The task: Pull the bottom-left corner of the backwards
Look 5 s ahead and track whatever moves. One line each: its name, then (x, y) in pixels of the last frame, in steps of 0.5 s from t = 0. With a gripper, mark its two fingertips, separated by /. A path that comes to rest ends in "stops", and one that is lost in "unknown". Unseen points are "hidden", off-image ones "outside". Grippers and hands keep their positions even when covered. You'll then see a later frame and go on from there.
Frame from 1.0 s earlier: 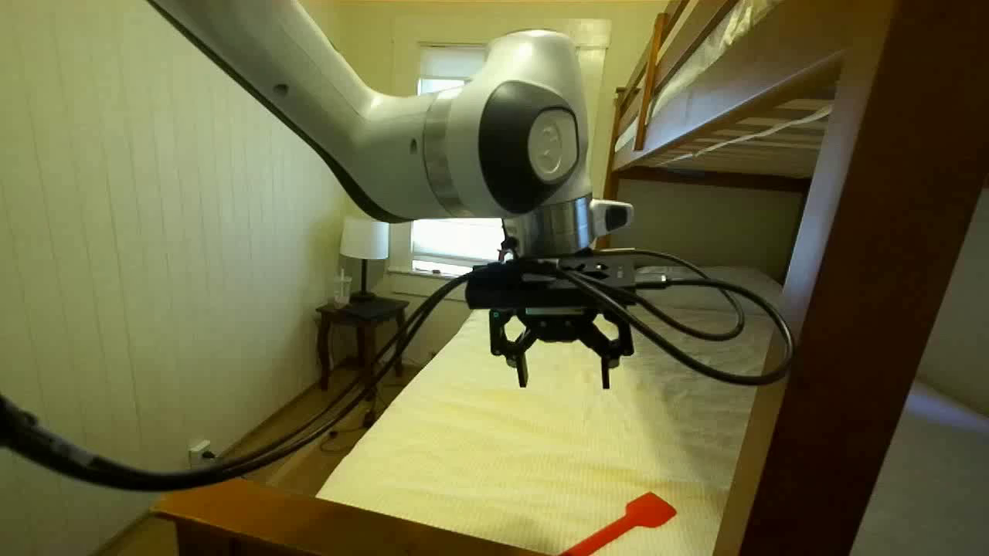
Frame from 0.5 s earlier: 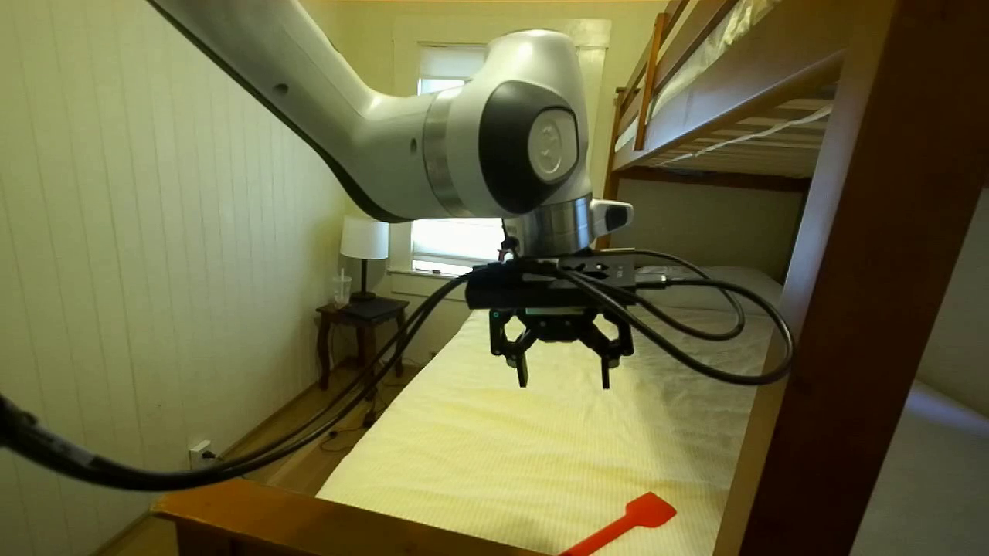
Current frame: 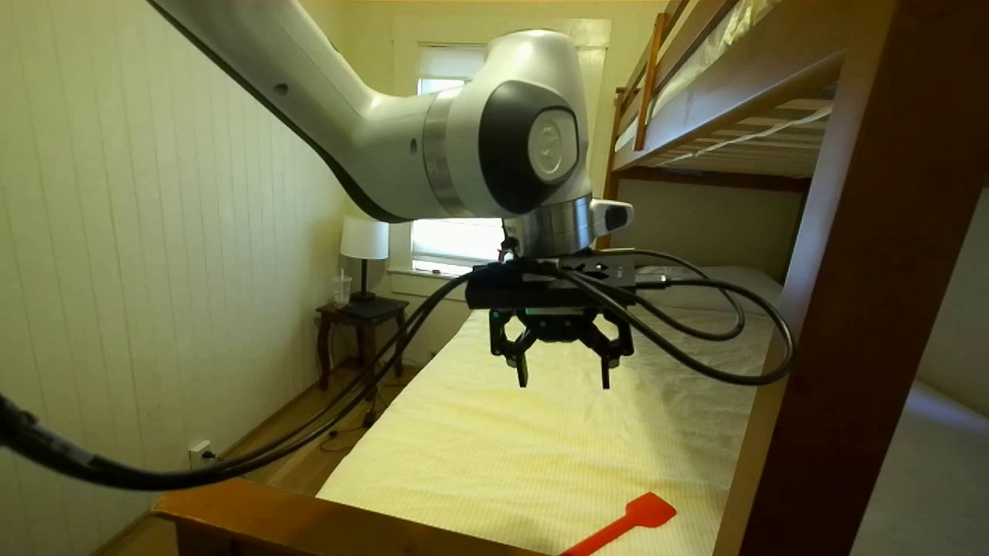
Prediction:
gripper: (606, 383)/(531, 383) (562, 419)/(493, 413) (513, 485)/(452, 465) (505, 491)/(445, 470) (489, 481)/(435, 462) (482, 495)/(431, 476) (468, 499)/(417, 485) (461, 504)/(430, 498) (455, 502)/(452, 501) (457, 480)/(457, 480) (468, 443)/(468, 443)

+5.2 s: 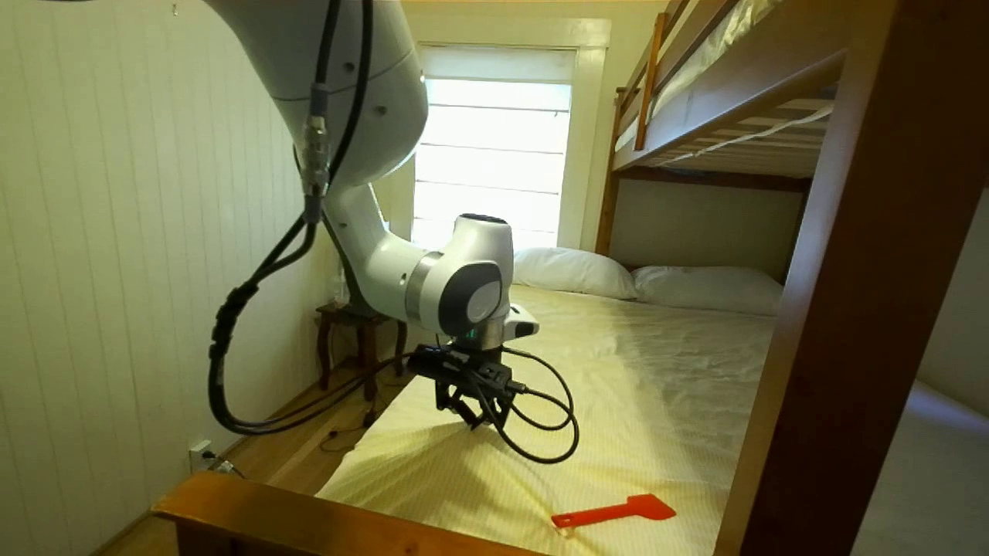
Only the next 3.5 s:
gripper: (474, 431)/(474, 431) (491, 410)/(491, 410) (511, 382)/(511, 382) (543, 359)/(543, 359) (550, 373)/(541, 371) (535, 388)/(498, 377) (523, 395)/(468, 377) (518, 399)/(462, 380)

